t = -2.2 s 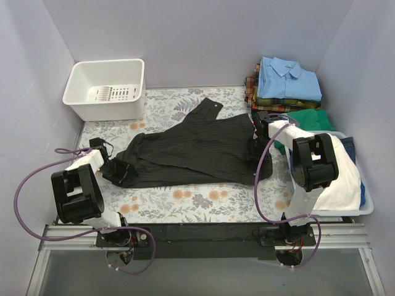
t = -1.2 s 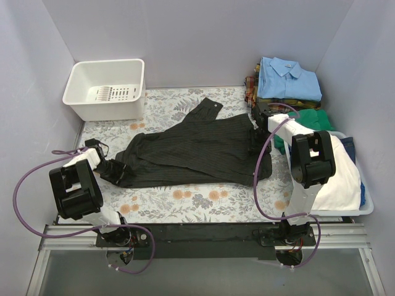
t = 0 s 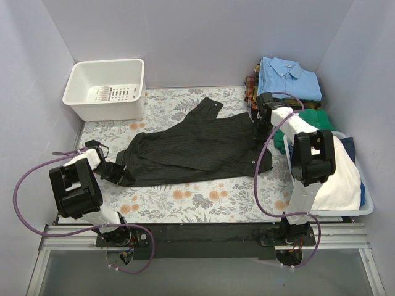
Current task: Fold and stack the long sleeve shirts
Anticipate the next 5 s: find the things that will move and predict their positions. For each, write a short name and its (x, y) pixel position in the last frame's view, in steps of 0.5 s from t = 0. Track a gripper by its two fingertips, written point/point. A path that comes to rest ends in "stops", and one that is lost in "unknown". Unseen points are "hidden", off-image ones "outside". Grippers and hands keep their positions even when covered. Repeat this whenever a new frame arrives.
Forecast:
dark pinstriped long sleeve shirt: (197, 150) (197, 150) (197, 150) (197, 150) (197, 153) (193, 153) (189, 153) (189, 153) (189, 152) stops
robot's left gripper: (134, 183)/(135, 182) (131, 176)/(135, 169) (134, 158)/(138, 151) (142, 155)/(147, 149) (139, 156)/(144, 150) (131, 159)/(137, 153) stops
robot's right gripper: (257, 144)/(257, 144) (257, 149)/(265, 150) (261, 160)/(269, 161) (265, 170)/(265, 170) (269, 181)/(269, 181) (265, 166)/(272, 167) (255, 158)/(262, 159) (248, 169)/(256, 170) (251, 169)/(251, 169) (253, 154)/(254, 154) (250, 161)/(256, 161)

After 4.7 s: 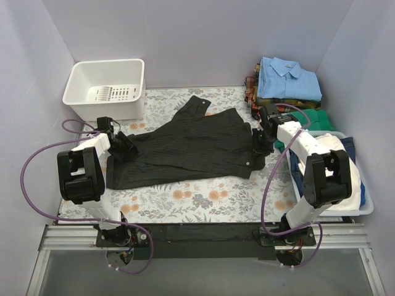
robot's left gripper: (131, 159)/(137, 153) (131, 159)/(137, 153) (131, 159)/(137, 153) (131, 159)/(137, 153) (131, 159)/(137, 153) (131, 159)/(137, 153) (131, 159)/(137, 153) (131, 159)/(137, 153) (131, 160)/(137, 153) (132, 147)/(141, 139) (149, 169)/(157, 162)
robot's right gripper: (251, 157)/(256, 157) (249, 163)/(255, 163) (249, 163)/(253, 163) (250, 162)/(251, 162) (249, 161)/(251, 161) (250, 162)/(250, 162) (252, 155)/(252, 155) (255, 146)/(255, 146) (249, 151)/(256, 151) (236, 140)/(247, 139) (227, 160)/(236, 159)

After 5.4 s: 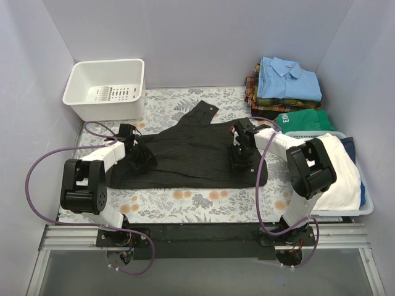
dark pinstriped long sleeve shirt: (192, 155) (198, 174) stops
robot's left gripper: (147, 173)/(156, 165) (144, 193)/(153, 185) (140, 140)/(151, 133) (146, 138)/(156, 133) (161, 133)/(171, 129) (193, 132)/(204, 132) (195, 131)/(199, 132) (191, 131)/(200, 133) (191, 134)/(202, 135) (193, 137)/(201, 138) (196, 135)/(196, 135)
robot's right gripper: (231, 173)/(239, 173) (243, 197)/(253, 196) (240, 147)/(252, 147) (243, 140)/(255, 140) (248, 145)/(248, 145) stops

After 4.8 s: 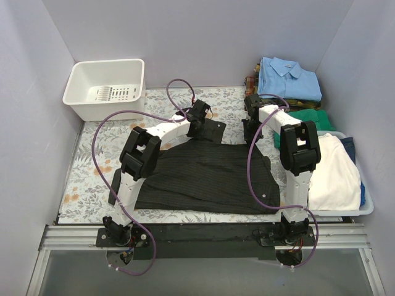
dark pinstriped long sleeve shirt: (198, 175) (198, 173) (198, 167) (196, 158) (195, 159) (196, 166) (198, 170) (199, 174) (199, 176) stops
robot's left gripper: (197, 137)/(197, 137) (198, 107)/(198, 107) (175, 87)/(175, 87) (168, 64)/(168, 64) (148, 62)/(148, 62) (152, 98)/(152, 98) (136, 103)/(136, 103) (129, 136)/(129, 136) (123, 155)/(123, 155) (120, 151)/(133, 145) (153, 168)/(164, 163)
robot's right gripper: (248, 146)/(248, 146) (247, 146)/(247, 146) (251, 129)/(251, 129) (252, 128)/(252, 128) (252, 132)/(252, 132) (254, 143)/(254, 143) (255, 150)/(255, 150) (256, 157)/(256, 157) (258, 169)/(258, 169) (255, 161)/(263, 162) (258, 149)/(265, 150)

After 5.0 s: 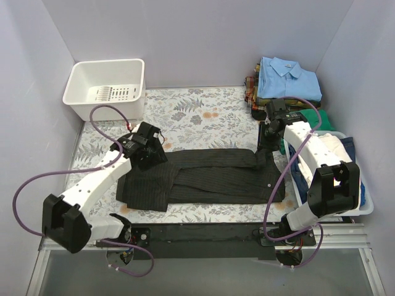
dark pinstriped long sleeve shirt: (197, 178) (197, 178) (196, 179) (191, 178) (182, 176) (177, 175) (176, 175) (176, 175) (179, 175) (189, 175) (191, 175)
robot's left gripper: (152, 166)/(163, 161) (149, 186)/(158, 181) (147, 186)/(153, 177) (142, 185)/(147, 176) (125, 175)/(129, 167) (119, 155)/(124, 145) (109, 151)/(113, 139) (113, 168)/(117, 156) (116, 169)/(120, 157) (114, 160)/(118, 148) (111, 159)/(114, 146)
robot's right gripper: (258, 149)/(266, 150) (256, 150)/(263, 151) (251, 154)/(258, 155) (257, 173)/(263, 174) (252, 142)/(258, 143) (232, 148)/(238, 148) (172, 157)/(177, 151) (154, 168)/(159, 162) (179, 185)/(185, 180) (181, 179)/(188, 174) (147, 177)/(152, 168)

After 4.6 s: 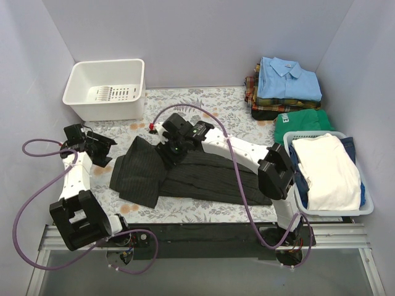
robot's left gripper: (112, 157)/(116, 145) (111, 160)/(114, 147) (113, 164)/(116, 151) (113, 164)/(116, 151) (117, 158)/(121, 146) (127, 154)/(132, 143) (125, 146)/(130, 135) (129, 143)/(134, 132) (135, 149)/(138, 141) (135, 149)/(135, 149) (134, 151)/(134, 151)
robot's right gripper: (165, 170)/(171, 163) (148, 182)/(153, 173) (140, 189)/(144, 180) (145, 185)/(145, 185) (165, 144)/(165, 144) (191, 139)/(191, 139) (198, 150)/(198, 150) (185, 170)/(185, 170) (184, 174)/(184, 174) (190, 177)/(190, 177) (201, 194)/(201, 194)

